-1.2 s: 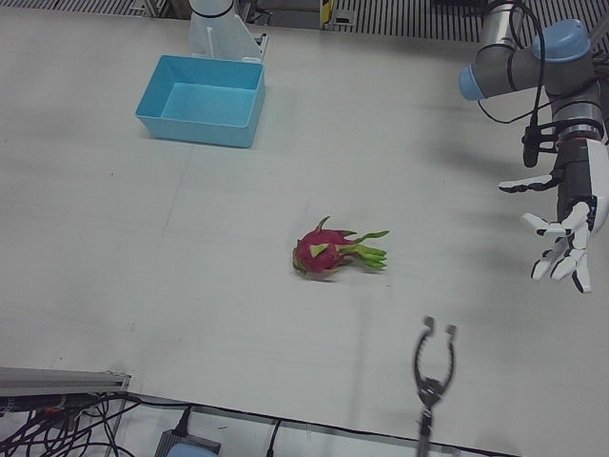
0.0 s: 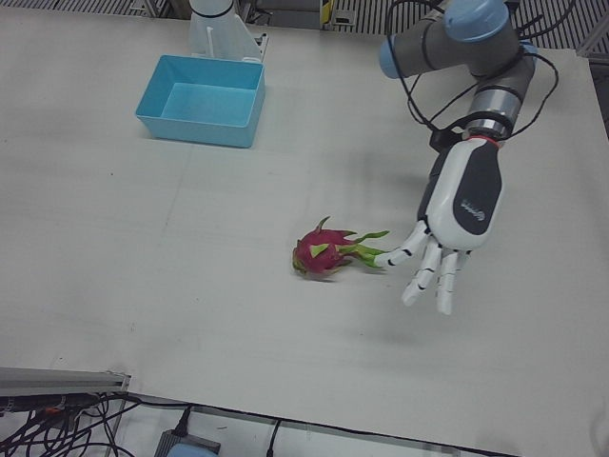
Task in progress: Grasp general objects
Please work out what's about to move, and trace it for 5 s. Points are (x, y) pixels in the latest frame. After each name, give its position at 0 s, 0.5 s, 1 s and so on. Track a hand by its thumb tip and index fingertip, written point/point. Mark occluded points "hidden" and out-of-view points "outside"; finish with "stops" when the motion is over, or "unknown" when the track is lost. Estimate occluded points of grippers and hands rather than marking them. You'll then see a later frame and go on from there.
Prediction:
pink dragon fruit: (332, 250) (332, 250) (332, 250) (332, 248) (333, 245) (331, 239) (328, 232) (326, 225) (264, 207) (216, 160) (186, 90)
white five-fingered robot hand: (421, 223)/(376, 262) (381, 226)/(342, 265) (342, 230)/(308, 268) (329, 232)/(300, 270) (331, 233)/(305, 271) (329, 230)/(306, 265) (325, 226)/(306, 256) (322, 222)/(306, 247) (257, 202)/(233, 224) (207, 151)/(180, 169) (175, 78)/(151, 91)

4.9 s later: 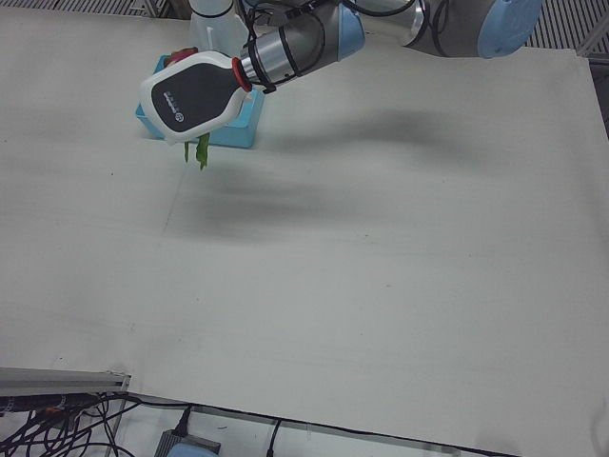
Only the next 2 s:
pink dragon fruit: (187, 95) (171, 52) (166, 34) (183, 60) (200, 87)
white five-fingered robot hand: (177, 83)/(152, 97) (163, 39)/(137, 48) (156, 20)/(128, 23) (163, 42)/(130, 44) (170, 65)/(131, 65)

